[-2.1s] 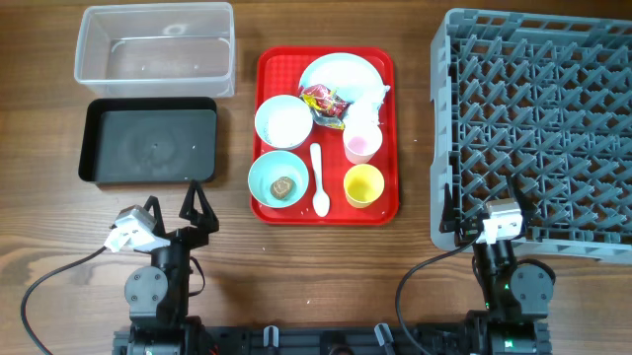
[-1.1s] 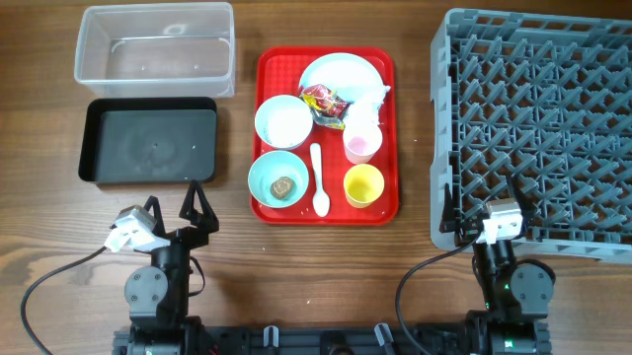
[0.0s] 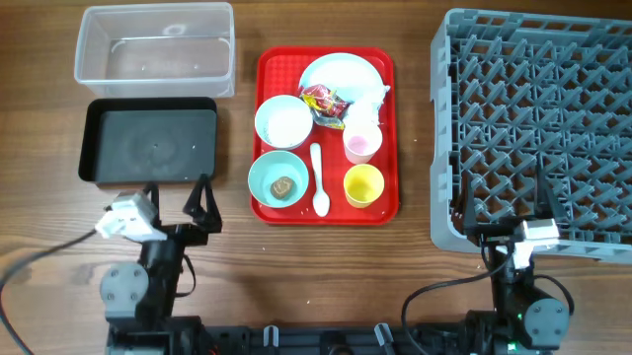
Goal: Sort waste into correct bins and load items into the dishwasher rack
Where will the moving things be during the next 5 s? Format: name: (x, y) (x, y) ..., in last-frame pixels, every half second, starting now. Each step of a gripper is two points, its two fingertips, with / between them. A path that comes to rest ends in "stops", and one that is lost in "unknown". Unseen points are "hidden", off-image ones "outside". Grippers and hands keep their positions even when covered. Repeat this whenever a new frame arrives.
light blue bowl: (283, 121) (283, 121) (283, 121) (283, 121) (283, 121) (283, 121) (282, 121) (257, 125) (197, 134) (136, 143) (134, 125)
white rice: (285, 128) (285, 128) (285, 128) (285, 128) (285, 128) hidden hidden hidden hidden (131, 149) (126, 145)
robot's left gripper: (156, 182)/(204, 176) (166, 146)/(215, 136) (174, 109)/(224, 98) (203, 106)/(246, 95) (253, 122)/(287, 115) (305, 125)/(324, 129) (309, 129)/(311, 129) (308, 124)/(308, 124) (228, 116)/(229, 116) (150, 119)/(150, 119) (139, 104)/(139, 104)
robot's right gripper: (468, 173)/(534, 166) (464, 156)/(530, 145) (434, 85)/(485, 65) (411, 93)/(445, 86) (423, 96)/(457, 94) (422, 99)/(455, 98) (424, 100)/(457, 100) (427, 100)/(460, 100) (427, 100)/(460, 100) (427, 101)/(460, 101) (430, 103)/(464, 104)

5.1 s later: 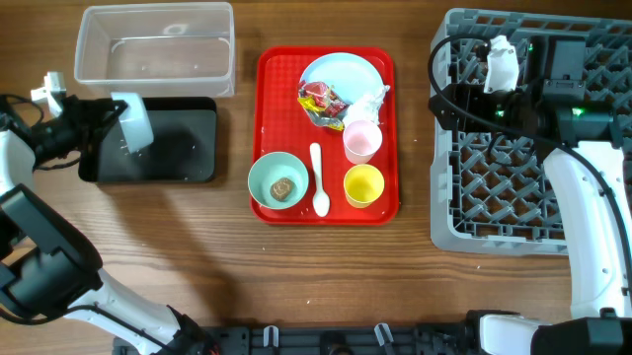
light blue bowl: (133, 121) (144, 119) (147, 118) (132, 100) hidden hidden (280, 120) stops
robot's left gripper: (130, 105)/(130, 105) (133, 107)/(133, 107) (134, 107)/(134, 107) (118, 90)/(118, 90) (303, 102)/(303, 102) (298, 114)/(298, 114) (298, 114)/(315, 120) (275, 131)/(309, 143) (305, 188)/(324, 198) (310, 192)/(311, 193) (297, 164)/(297, 164)

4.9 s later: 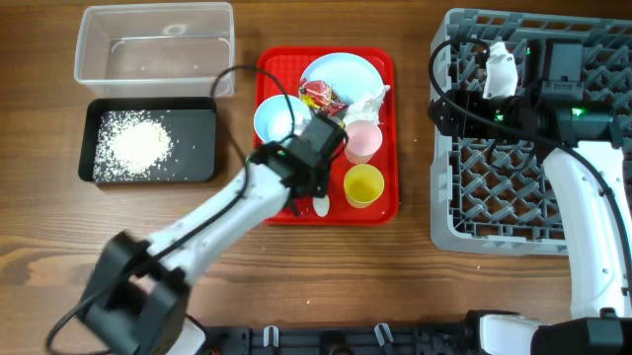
green bowl: hidden hidden hidden (188, 133) (174, 125) (194, 127) (233, 129) (283, 142) (279, 176) stops
brown food scrap: hidden hidden hidden (190, 140) (163, 135) (165, 153) stops
robot's left gripper: (307, 181)/(307, 181) (226, 137)/(226, 137) (209, 128)/(209, 128) (213, 117)/(213, 116) (173, 110)/(173, 110) (189, 118)/(189, 118) (224, 105)/(224, 105) (311, 154)/(311, 154) (314, 184)/(314, 184) (305, 187)/(308, 188) (306, 168)/(336, 176)

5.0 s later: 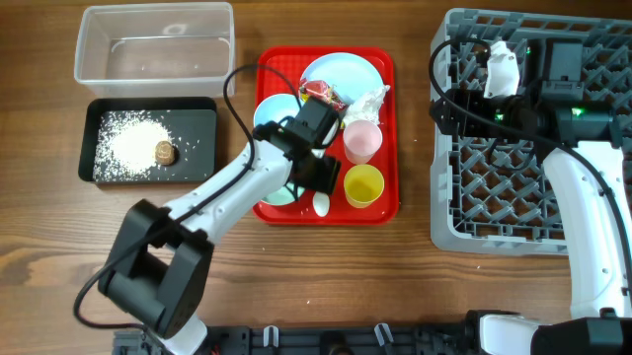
yellow foil wrapper: (322, 111) (322, 111) (322, 111) (322, 112) (324, 112) (326, 107) (282, 76) (173, 35) (123, 41) stops
robot's left gripper: (304, 173)/(334, 181) (304, 126)/(341, 133) (279, 64)/(322, 68) (295, 56)/(329, 66) (320, 90)/(345, 100) (333, 98)/(333, 98) (295, 31)/(295, 31) (155, 21)/(186, 14) (247, 36)/(290, 40) (307, 86)/(342, 99) (325, 93)/(325, 93)
robot's right gripper: (431, 110)/(468, 113) (422, 111)/(457, 112) (405, 108)/(441, 108) (457, 111)/(495, 120) stops

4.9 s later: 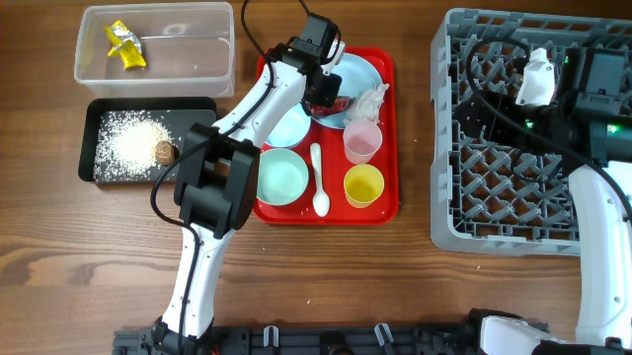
red wrapper: (329, 105) (331, 106) hidden hidden hidden (184, 54) (189, 56) (194, 57) stops
crumpled white napkin: (366, 106) (366, 106) (366, 106) (366, 106) (366, 106) (366, 106) (366, 106) (367, 106) (367, 104) (323, 90) (176, 56)
robot's left gripper: (324, 92)/(326, 93) (319, 79)/(334, 85) (324, 91)/(346, 105) (335, 104)/(335, 104) (271, 33)/(271, 33) (166, 45)/(204, 43) (318, 51)/(352, 67) (351, 81)/(382, 100) (361, 101)/(373, 108) (351, 70)/(351, 70) (168, 22)/(178, 21)

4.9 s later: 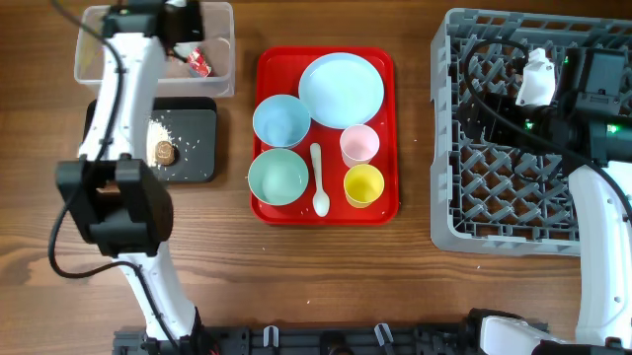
light blue bowl: (282, 121) (282, 121) (282, 121) (282, 121) (282, 121) (282, 121) (281, 122) (276, 123) (293, 80) (436, 40) (518, 25)
red wrapper: (196, 58) (207, 53) hidden (207, 53) stops
crumpled white napkin: (179, 49) (166, 78) (166, 78) (166, 78) hidden hidden hidden hidden (166, 78) stops
robot's left gripper: (188, 22)/(189, 22) (156, 27)/(203, 23) (233, 71)/(273, 72) (286, 82)/(323, 87) (272, 111)/(304, 112) (206, 83)/(254, 72) (173, 107)/(222, 92) stops
robot's right gripper: (458, 113)/(498, 121) (458, 114)/(498, 123) (413, 99)/(448, 101) (380, 111)/(408, 113) (412, 110)/(451, 113) (311, 100)/(341, 91) (287, 134)/(315, 133) (295, 128)/(303, 129) (328, 80)/(328, 80) (537, 26)/(537, 26) (527, 29)/(527, 29)

